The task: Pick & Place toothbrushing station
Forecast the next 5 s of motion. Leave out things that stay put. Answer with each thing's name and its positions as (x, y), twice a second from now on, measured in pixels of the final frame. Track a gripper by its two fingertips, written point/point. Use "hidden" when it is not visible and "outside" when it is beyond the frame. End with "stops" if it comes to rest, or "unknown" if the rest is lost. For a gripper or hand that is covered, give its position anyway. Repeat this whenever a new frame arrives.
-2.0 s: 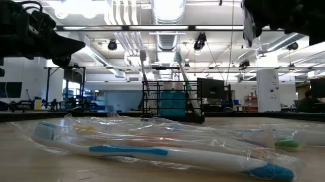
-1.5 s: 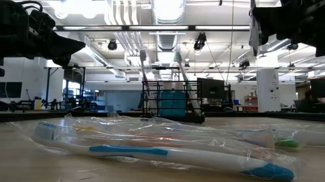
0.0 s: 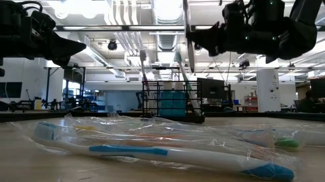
wrapped gray toothbrush: (189, 34) (188, 63) (182, 74) (184, 76) (187, 80) (187, 83) stops
robot's right gripper: (185, 36)/(185, 36) (184, 62)/(184, 62) (179, 73)/(180, 73) (181, 72)/(182, 74) (184, 66)/(185, 69) (220, 27)/(218, 32) (234, 37)/(234, 37) (240, 33)/(240, 33) (252, 26)/(251, 26) (255, 17)/(255, 17) (250, 33)/(250, 34)

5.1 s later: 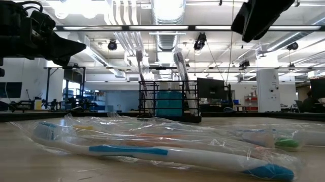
wrapped blue toothbrush: (268, 133) (268, 133) (268, 133) (268, 131) (248, 84) (216, 5) (175, 0) (154, 0) (149, 1) (145, 1) (130, 1)
robot's left gripper: (83, 51)/(83, 50) (83, 50)/(82, 49) (83, 50)/(82, 49) (83, 50)/(82, 49) (83, 49)/(82, 48) (82, 36)/(82, 35) (91, 4)/(90, 3) outside outside outside outside
robot's right gripper: (248, 38)/(247, 39) (295, 78)/(274, 87) (302, 126)/(272, 123) (299, 148)/(282, 143) (273, 89)/(271, 89) outside (171, 6)/(171, 7) (152, 6)/(152, 7) (148, 9)/(148, 10) (145, 13)/(145, 14) (145, 11)/(146, 12)

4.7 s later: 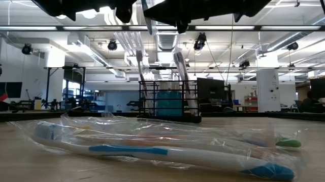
wrapped blue toothbrush: (144, 1) (120, 1) (91, 2) (70, 13) (72, 31) (74, 18) (100, 4) (137, 30) (143, 45) (148, 59) (151, 74)
robot's left gripper: outside outside outside (72, 3)/(71, 1) (76, 25)/(75, 24) (78, 15)/(77, 14) outside (138, 19)/(138, 18) (150, 32)/(150, 31) (152, 49)/(152, 48) (155, 65)/(155, 65)
robot's right gripper: (145, 13)/(145, 14) (154, 1)/(155, 6) outside outside (258, 9)/(258, 9) (258, 11)/(258, 11) (256, 13)/(256, 13) (255, 15)/(255, 15) (254, 18)/(254, 18) stops

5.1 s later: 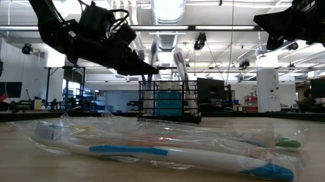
robot's left gripper: (155, 68)/(155, 68) (154, 71)/(154, 71) (149, 61)/(150, 57) (120, 28)/(116, 22) (85, 18)/(84, 17) (74, 24)/(74, 24) (74, 40)/(74, 40) (75, 42)/(75, 42) stops
robot's right gripper: (254, 18)/(254, 18) (254, 18)/(254, 18) (254, 18)/(254, 18) (254, 18)/(254, 18) (254, 18)/(254, 18) (254, 18)/(254, 18) (254, 18)/(254, 18) (258, 8)/(258, 8) (237, 19)/(237, 19) (215, 25)/(215, 25) (212, 52)/(210, 56)

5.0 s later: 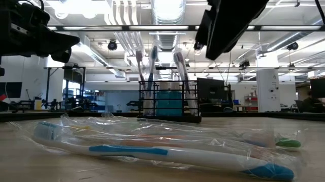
wrapped green toothbrush: (204, 132) (204, 132) (202, 131) (192, 128) (186, 128) (185, 128) (186, 128) (185, 107) (176, 37) hidden (259, 0)
robot's right gripper: (212, 52)/(210, 56) (217, 98)/(207, 107) (229, 135)/(215, 137) (227, 142)/(216, 139) (221, 99)/(212, 103) (218, 112)/(210, 114) (222, 138)/(216, 135) (217, 128)/(216, 128) (197, 19)/(197, 20) outside outside

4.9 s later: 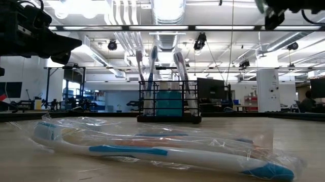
wrapped green toothbrush: (257, 0) (266, 1) (265, 3) (262, 4) (245, 1) (213, 0) (191, 1) (190, 1) (189, 0) (188, 0) (186, 1)
robot's left gripper: (78, 46)/(78, 46) (78, 45)/(78, 45) (78, 45)/(78, 45) (82, 38)/(82, 37) (112, 6)/outside outside outside outside outside outside outside
robot's right gripper: outside (267, 5)/(266, 6) (266, 11)/(266, 12) (262, 14)/(262, 15) outside (208, 3)/(208, 3) (190, 10)/(190, 10) (188, 6)/(188, 7) (188, 4)/(188, 6) outside outside

